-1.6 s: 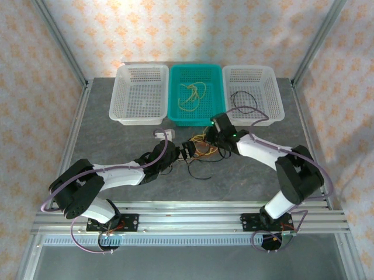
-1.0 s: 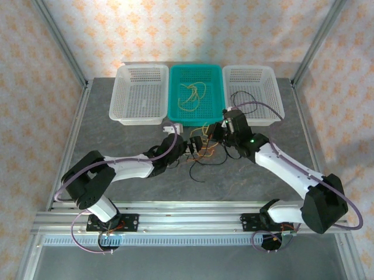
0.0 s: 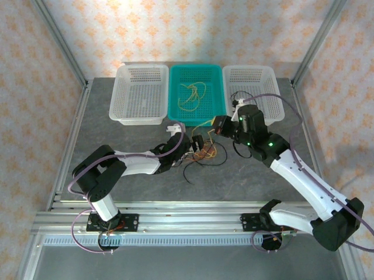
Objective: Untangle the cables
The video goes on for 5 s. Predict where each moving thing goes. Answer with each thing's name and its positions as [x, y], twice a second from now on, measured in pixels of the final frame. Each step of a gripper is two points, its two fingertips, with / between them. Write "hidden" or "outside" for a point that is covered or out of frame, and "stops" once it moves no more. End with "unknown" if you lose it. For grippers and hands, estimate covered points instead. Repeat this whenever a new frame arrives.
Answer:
yellow cable: [206, 135] [210, 140] [214, 144] [210, 148] [207, 149] [208, 138] [210, 119] [213, 105] [206, 92] [201, 81] [198, 84]
yellow cable: [205, 149] [204, 149] [203, 149] [201, 149] [199, 149] [198, 148] [195, 146] stops
black cable: [205, 161] [203, 162] [202, 162] [202, 163] [202, 163] [200, 162] [198, 160] stops
black cable: [209, 153] [209, 153] [209, 153] [209, 154] [208, 154] [206, 153] [203, 152] stops
thin orange cable: [207, 151] [209, 152] [211, 153] [211, 154] [210, 154] [212, 154] [215, 155] stops
robot's left gripper: [182, 141]/[199, 138] [184, 142]/[202, 142] [180, 138]/[196, 138] [178, 156]/[194, 155] [176, 156]/[191, 153] [177, 151]/[192, 149] [184, 136]/[201, 135] [187, 135]/[204, 134] [173, 120]/[189, 116] [160, 105]/[176, 99] [163, 98]/[179, 92]
robot's right gripper: [214, 120]/[214, 120] [224, 101]/[224, 101] [223, 114]/[231, 116] [208, 142]/[214, 141] [203, 153]/[209, 151] [205, 149]/[205, 149] [207, 129]/[207, 129] [211, 118]/[211, 118] [207, 105]/[207, 105] [197, 91]/[197, 91] [192, 95]/[192, 95]

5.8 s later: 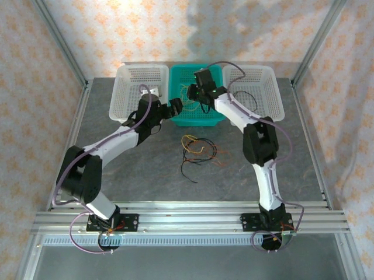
yellow cable: [193, 144] [193, 144] [193, 144] hidden hidden hidden hidden [191, 144] [192, 138] [202, 132] [205, 130]
black cable: [197, 158] [197, 158] [197, 158] [197, 158] [197, 158] [197, 158] [197, 157] [196, 155] [195, 151] [198, 145] [200, 141]
black cable: [200, 151] [200, 151] [200, 151] [200, 151] [200, 151] [200, 151] [200, 150] [198, 148] [197, 144] [198, 136] [198, 132]
thin orange cable: [196, 153] [196, 153] [196, 153] [196, 153] [196, 153] [196, 153] [196, 153] [196, 151] [197, 147] [203, 141] [206, 139]
robot's left gripper: [161, 106]/[178, 101] [166, 125]/[182, 123] [165, 148]/[178, 145] [157, 151]/[169, 146] [149, 151]/[158, 144] [149, 150]/[158, 143] [149, 147]/[159, 141] [154, 148]/[165, 142] [164, 135]/[178, 132] [172, 136]/[186, 134] [170, 132]/[185, 132]
robot's right gripper: [190, 92]/[195, 94] [200, 111]/[203, 111] [193, 135]/[196, 135] [180, 139]/[184, 139] [180, 138]/[186, 139] [178, 139]/[185, 139] [182, 141]/[184, 141] [185, 139]/[185, 139] [186, 132]/[186, 132] [197, 125]/[197, 125] [203, 127]/[203, 127]

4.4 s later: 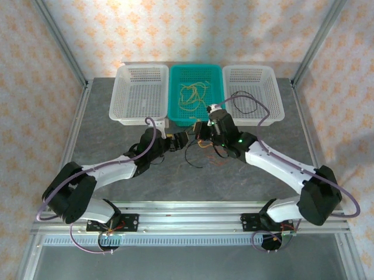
yellow cable: [200, 132] [206, 130] [202, 130] [199, 129] [199, 130] [199, 130] [203, 131] [202, 135] [211, 140] [231, 135] [246, 124]
black cable: [198, 146] [201, 141] [197, 140] [197, 138] [196, 139] [196, 139] [195, 139] [189, 138] [180, 128] [144, 127] [147, 127]
black cable: [198, 136] [199, 132] [195, 132] [195, 130] [192, 132] [192, 133] [190, 136] [183, 132] [171, 123] [131, 128] [140, 128]
thin orange cable: [202, 142] [207, 140] [202, 137] [199, 135] [198, 136] [198, 136] [192, 138] [176, 135] [156, 128] [128, 131] [146, 132]
robot's left gripper: [172, 135]/[186, 134] [172, 133]/[186, 133] [166, 129]/[181, 130] [169, 129]/[186, 134] [176, 129]/[190, 134] [185, 127]/[191, 128] [188, 126]/[188, 126] [174, 120]/[175, 120] [151, 119]/[151, 119] [119, 127]/[119, 127] [135, 122]/[135, 122]
robot's right gripper: [197, 126]/[197, 126] [203, 125]/[204, 125] [197, 127]/[197, 127] [194, 124]/[194, 124] [193, 125]/[193, 125] [193, 125]/[193, 125] [198, 124]/[198, 124] [201, 132]/[201, 132] [209, 135]/[209, 135] [229, 128]/[229, 128] [245, 116]/[245, 116]

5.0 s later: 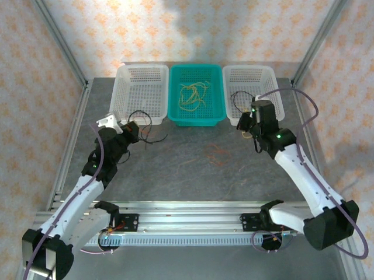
yellow cable: [246, 124] [252, 120] [245, 121] [237, 123] [222, 113] [206, 104] [191, 95] stops
black cable: [147, 127] [193, 138] [200, 141] [206, 143] stops
black cable: [140, 128] [192, 140] [199, 143] [206, 146] stops
thin orange cable: [146, 132] [188, 137] [195, 147] [202, 157] stops
robot's left gripper: [135, 122]/[135, 122] [185, 128]/[185, 128] [199, 139]/[204, 139] [180, 132]/[194, 131] [161, 115]/[176, 112] [161, 99]/[176, 94] [163, 100]/[177, 95] [163, 102]/[177, 97] [162, 111]/[177, 108] [167, 129]/[182, 129] [178, 146]/[193, 147]
robot's right gripper: [245, 116]/[245, 117] [254, 113]/[254, 113] [250, 115]/[250, 115] [235, 117]/[235, 117] [220, 100]/[220, 100] [202, 83]/[202, 83] [192, 89]/[192, 89] [188, 82]/[193, 83] [196, 93]/[199, 93] [213, 115]/[216, 116] [221, 141]/[223, 142]

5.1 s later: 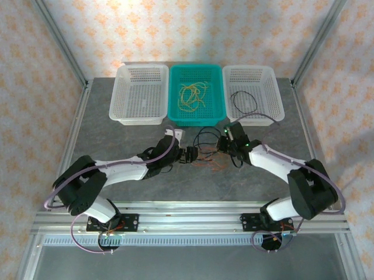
black cable: [206, 143] [207, 143] [207, 143] [207, 143] [207, 143] [207, 143] [207, 143] [208, 143] [212, 141] [215, 138] [216, 134]
robot's left gripper: [181, 147]/[196, 149] [188, 148]/[203, 150] [188, 147]/[203, 150] [188, 147]/[202, 149] [188, 147]/[202, 149] [188, 146]/[202, 147] [187, 146]/[202, 147] [187, 145]/[201, 147] [186, 140]/[200, 141] [187, 130]/[200, 133] [202, 112]/[214, 119]
robot's right gripper: [220, 143]/[223, 144] [221, 146]/[224, 148] [220, 145]/[224, 146] [218, 144]/[221, 145] [218, 144]/[222, 145] [220, 144]/[225, 146] [220, 147]/[224, 148] [225, 147]/[225, 147] [231, 139]/[231, 139] [231, 132]/[231, 132] [230, 124]/[230, 124]

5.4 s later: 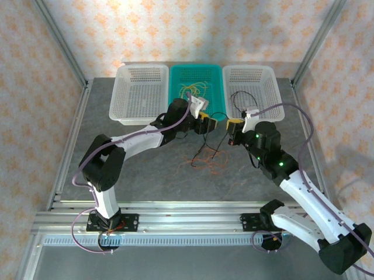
black cable: [217, 131] [217, 119] [216, 109] [214, 111] [213, 114] [222, 110] [236, 99] [242, 89] [239, 91] [243, 100] [246, 101]
black cable: [203, 144] [202, 146] [199, 147] [192, 146] stops
robot's left gripper: [208, 116]/[216, 122] [212, 111]/[212, 111] [206, 98]/[206, 98] [205, 97]/[205, 97] [205, 101]/[205, 101] [191, 93]/[207, 101] [192, 87]/[210, 92] [206, 83]/[223, 86] [213, 93]/[230, 94] [210, 100]/[226, 103] [198, 104]/[216, 108]
robot's right gripper: [230, 121]/[230, 121] [235, 121]/[235, 121] [226, 110]/[240, 107] [213, 107]/[224, 102] [217, 105]/[217, 105] [230, 102]/[230, 102] [248, 90]/[248, 90] [254, 74]/[254, 74] [249, 81]/[252, 82] [251, 85]/[260, 90] [235, 97]/[243, 100]

